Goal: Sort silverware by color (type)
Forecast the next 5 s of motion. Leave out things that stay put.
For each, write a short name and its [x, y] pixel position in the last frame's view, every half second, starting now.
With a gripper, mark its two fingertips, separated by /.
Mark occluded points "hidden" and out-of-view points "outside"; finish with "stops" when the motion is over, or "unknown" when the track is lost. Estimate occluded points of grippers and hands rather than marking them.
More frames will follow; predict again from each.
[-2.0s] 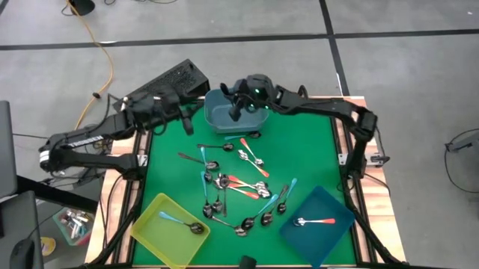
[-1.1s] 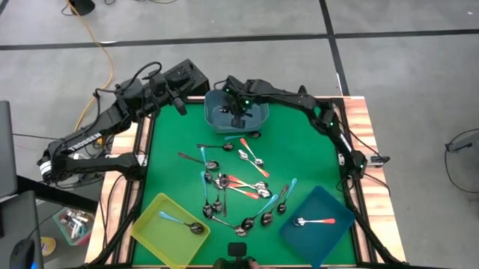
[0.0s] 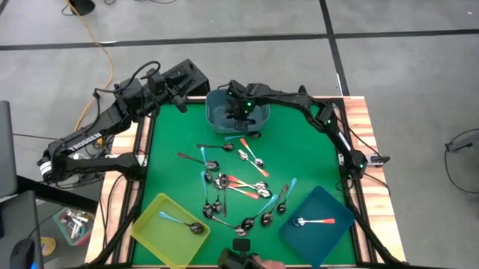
robot's left gripper: [186, 75]/[191, 79] [186, 75]/[191, 79] [187, 78]/[191, 82] [192, 87]/[195, 92] [196, 92]/[199, 97] [208, 98]/[209, 103] [216, 106]/[216, 113] [224, 122]/[224, 128] [248, 144]/[246, 150] [252, 160]/[249, 165] [252, 159]/[250, 164]
robot's right gripper: [234, 119]/[235, 118] [234, 120]/[234, 118] [233, 122]/[234, 118] [228, 109]/[229, 103] [249, 84]/[249, 77] [282, 86]/[283, 79] [313, 90]/[314, 83] [307, 118]/[308, 112] [299, 134]/[300, 128] stops

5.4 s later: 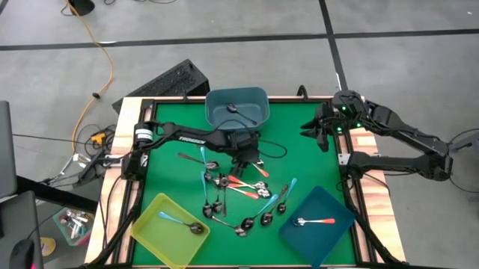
red-handled silver spoon: [253, 163] [253, 163] [253, 163] [254, 164] [255, 155] [253, 128] [237, 105] [242, 114] [247, 119] [253, 123] [253, 124]
robot's left gripper: [252, 157]/[250, 163] [252, 157]/[250, 162] [251, 162]/[249, 166] [249, 166]/[249, 166] [251, 156]/[251, 156] [246, 129]/[246, 129] [235, 107]/[235, 107] [240, 118]/[240, 118] [244, 122]/[244, 122] [251, 126]/[251, 126] [251, 127]/[251, 127]
robot's right gripper: [299, 134]/[300, 128] [298, 133]/[299, 127] [298, 133]/[299, 127] [298, 133]/[299, 127] [295, 128]/[296, 122] [289, 113]/[290, 107] [265, 113]/[265, 105] [246, 122]/[245, 105] [241, 130]/[239, 112] [243, 127]/[242, 119] [244, 124]/[244, 123]

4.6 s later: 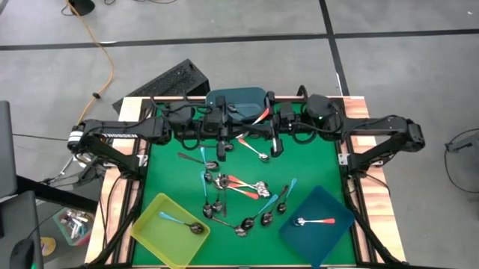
red-handled silver spoon: [254, 124] [253, 124] [266, 123] [303, 161] [317, 203] [313, 229] [317, 230] [319, 228] [321, 226] [319, 224] [316, 221]
robot's left gripper: [251, 126]/[251, 126] [251, 127]/[251, 127] [250, 126]/[250, 131] [243, 129]/[243, 134] [237, 124]/[237, 129] [237, 124]/[237, 129] [237, 120]/[237, 125] [236, 115]/[237, 120] stops
robot's right gripper: [244, 127]/[243, 121] [244, 124]/[244, 123] [258, 123]/[258, 122] [295, 169]/[295, 168] [314, 210]/[314, 209] [312, 234]/[312, 233] [316, 237]/[315, 236] [322, 231]/[322, 230] [321, 230]/[320, 229] [316, 227]/[315, 226] [313, 227]/[313, 226]

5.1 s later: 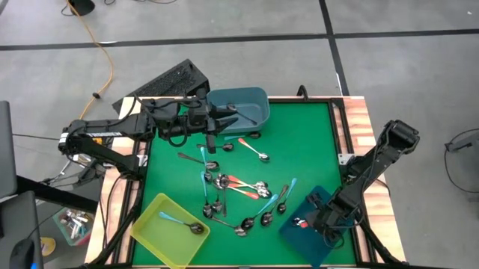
robot's left gripper: [235, 113]/[237, 118] [235, 113]/[237, 118] [235, 113]/[237, 118] [235, 116]/[236, 121] [230, 134]/[231, 138] [220, 144]/[220, 148] [219, 156]/[218, 163] [212, 170]/[209, 177] [211, 192]/[205, 196] [213, 194]/[207, 197] [209, 191]/[204, 193]
robot's right gripper: [314, 225]/[313, 224] [314, 225]/[314, 223] [315, 227]/[313, 222] [315, 232]/[311, 224] [314, 234]/[311, 223] [314, 234]/[311, 223] [310, 231]/[308, 221] [307, 228]/[305, 218] stops

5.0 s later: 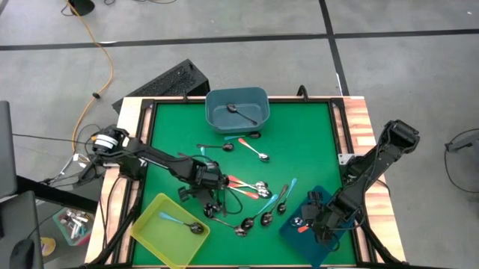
blue-handled dark spoon: [206, 197] [206, 196] [209, 194] [215, 185] [226, 153] [232, 136] [230, 135] [229, 134] [231, 135] stops
black spoon: [219, 194] [219, 194] [219, 191] [220, 184] stops
robot's left gripper: [209, 191]/[204, 193] [207, 192]/[206, 192] [207, 192]/[207, 192] [213, 184]/[213, 184] [230, 153]/[230, 153] [236, 136]/[236, 137] [236, 135]/[236, 135] [237, 132]/[237, 132] stops
robot's right gripper: [307, 228]/[306, 217] [307, 228]/[305, 217] [306, 231]/[305, 220] [309, 213]/[307, 201] [274, 168]/[275, 157] [241, 144]/[242, 131] [236, 139]/[237, 125] [230, 142]/[231, 129] [231, 142]/[232, 130] [232, 136]/[232, 134] [233, 134]/[233, 133]

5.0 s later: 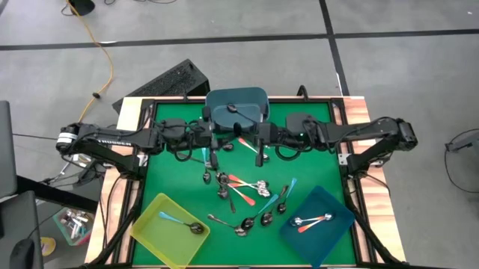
blue-handled dark spoon: [233, 136] [248, 131] [223, 148] [199, 179] [182, 199] [172, 212] [177, 216] [182, 219] [181, 217] stops
robot's left gripper: [237, 130]/[238, 134] [218, 120]/[221, 126] [183, 94]/[186, 100] [169, 86]/[173, 91] [165, 86]/[169, 91] [166, 94]/[170, 99] [160, 93]/[165, 98] stops
robot's right gripper: [233, 134]/[233, 133] [246, 130]/[246, 129] [220, 152]/[220, 151] [193, 187]/[193, 186] [168, 207]/[168, 207] [168, 219]/[168, 218] [175, 226]/[175, 226] [176, 223]/[175, 223] [176, 221]/[176, 221] [176, 219]/[176, 219] [177, 217]/[177, 216]

